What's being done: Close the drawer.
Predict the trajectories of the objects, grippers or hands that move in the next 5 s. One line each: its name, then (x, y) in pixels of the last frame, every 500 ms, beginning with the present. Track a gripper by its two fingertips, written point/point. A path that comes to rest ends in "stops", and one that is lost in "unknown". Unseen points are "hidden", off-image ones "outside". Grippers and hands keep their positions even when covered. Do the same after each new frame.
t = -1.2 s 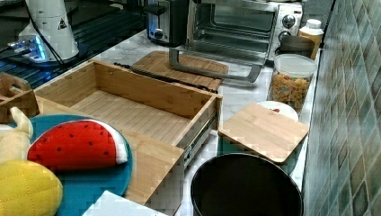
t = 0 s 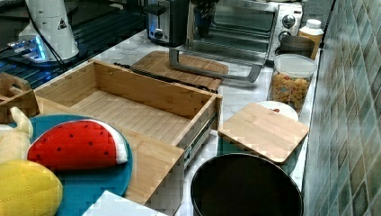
wooden drawer with black handle: (133, 112) (133, 112) (133, 112) (133, 112) (133, 112) (116, 128) (100, 144) (83, 159) (73, 168) stops
black robot gripper: (202, 36)/(205, 36) (184, 59)/(187, 59) (174, 74)/(177, 75) (174, 78)/(178, 79) (175, 83)/(179, 84) (163, 94)/(167, 95) (151, 105)/(155, 106) (134, 118)/(138, 119) (122, 126)/(126, 128) stops

